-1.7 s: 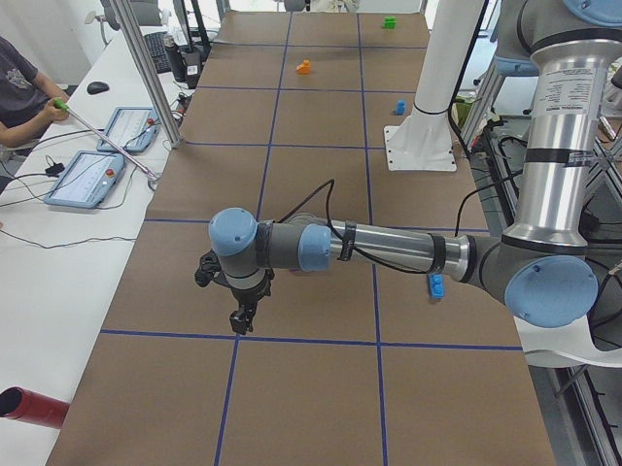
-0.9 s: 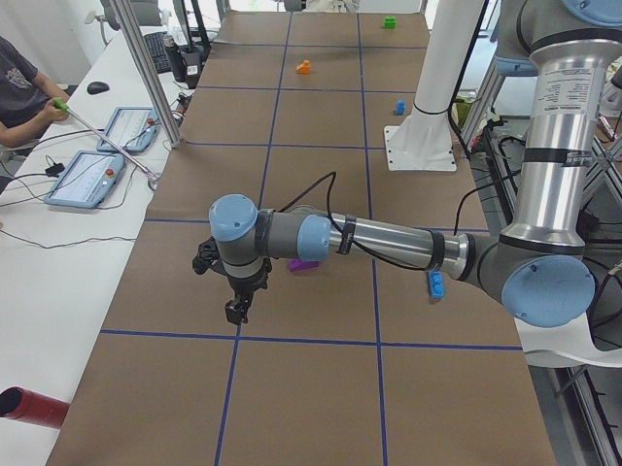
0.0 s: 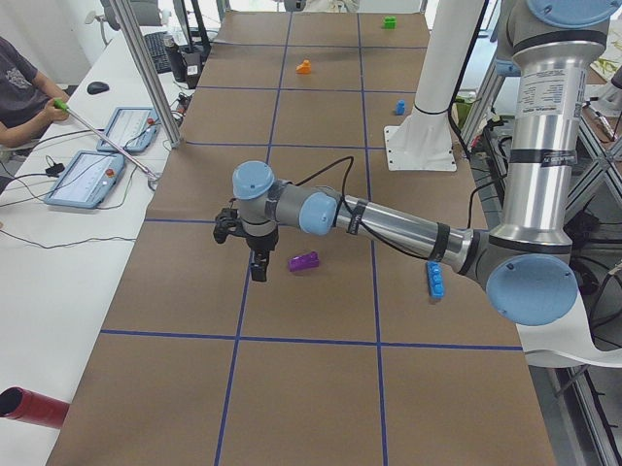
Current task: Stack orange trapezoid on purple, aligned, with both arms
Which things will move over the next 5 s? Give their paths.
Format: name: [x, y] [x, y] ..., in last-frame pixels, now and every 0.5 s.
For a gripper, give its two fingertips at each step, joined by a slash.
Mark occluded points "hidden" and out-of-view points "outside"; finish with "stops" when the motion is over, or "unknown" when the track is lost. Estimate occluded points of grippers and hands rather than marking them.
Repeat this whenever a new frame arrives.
purple trapezoid block: [303, 262] [303, 262] [303, 262] [303, 262] [303, 262] [303, 249] [303, 230] [300, 190] [298, 150] [294, 135] [289, 136]
robot's left gripper: [258, 281]/[268, 253] [300, 270]/[299, 245] [307, 265]/[304, 242] [305, 264]/[301, 242] [306, 272]/[302, 251] [306, 268]/[304, 259] [304, 241]/[304, 233] [289, 196]/[293, 189] [294, 148]/[300, 144] [289, 134]/[295, 131] [285, 138]/[291, 136]

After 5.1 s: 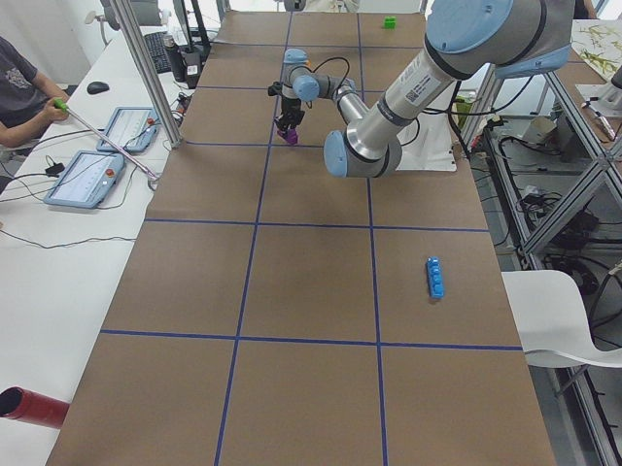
robot's left gripper: [285, 139]/[292, 137] [284, 144]/[290, 142] [278, 143]/[290, 138] [270, 131]/[285, 122] [252, 118]/[266, 104] [246, 129]/[261, 114] stops
robot's right gripper: [298, 9]/[299, 4] [297, 9]/[299, 4] [297, 9]/[299, 4] [295, 9]/[296, 4] [297, 26]/[299, 18] [306, 53]/[308, 44] [309, 68]/[310, 60] [307, 72]/[309, 63] [308, 72]/[309, 67] [305, 69]/[306, 64] [303, 70]/[304, 65]

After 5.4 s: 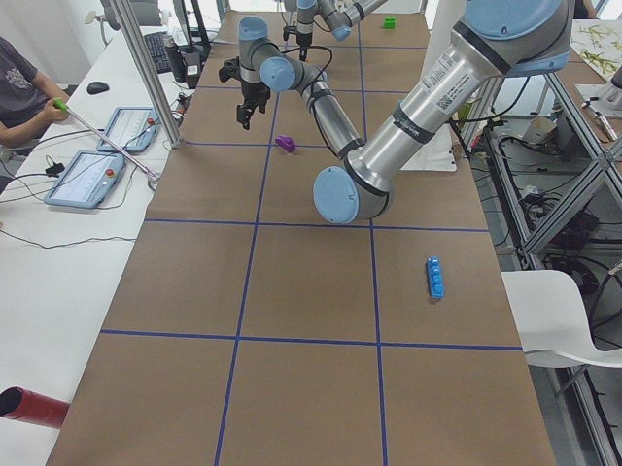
orange trapezoid block: hidden hidden hidden hidden hidden hidden [271, 77] [276, 94] [281, 113] [285, 127] [286, 129]
robot's left gripper: [247, 129]/[262, 114] [248, 128]/[263, 113] [249, 128]/[264, 113] [250, 127]/[265, 112] [247, 131]/[262, 116] [231, 158]/[249, 144] [221, 193]/[240, 178] [225, 225]/[245, 208] [229, 234]/[248, 217] stops
robot's right gripper: [303, 71]/[303, 66] [305, 71]/[306, 66] [306, 71]/[306, 67] [305, 69]/[306, 66] [293, 61]/[294, 59] [273, 63]/[276, 60] [270, 82]/[274, 79] [272, 112]/[278, 109] [278, 125]/[285, 122] [280, 129]/[287, 127] [282, 132]/[289, 130]

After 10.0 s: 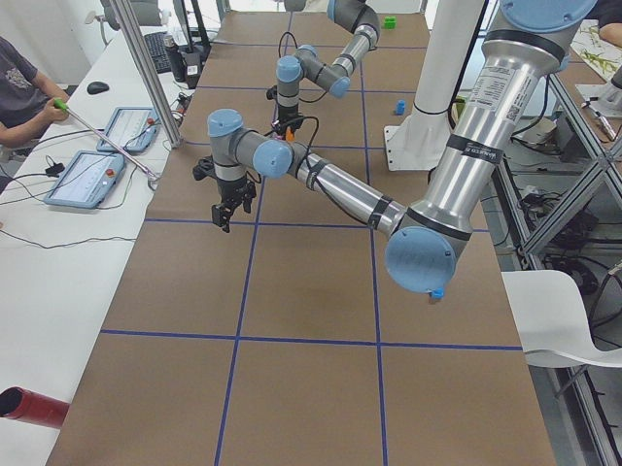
robot's left gripper: [227, 231]/[247, 213] [227, 231]/[247, 213] [227, 231]/[247, 213] [227, 230]/[247, 213] [227, 228]/[247, 211] [228, 234]/[248, 215] [229, 267]/[250, 243] [248, 321]/[267, 291] [260, 341]/[277, 309] [270, 337]/[284, 303] [272, 339]/[285, 305]
robot's right gripper: [283, 139]/[290, 137] [284, 141]/[291, 138] [284, 141]/[291, 138] [278, 139]/[296, 132] [276, 108]/[294, 102] [282, 63]/[295, 54] [286, 34]/[290, 22] [299, 23]/[299, 14] [305, 18]/[307, 11] [310, 10]/[313, 4] [316, 10]/[318, 4]

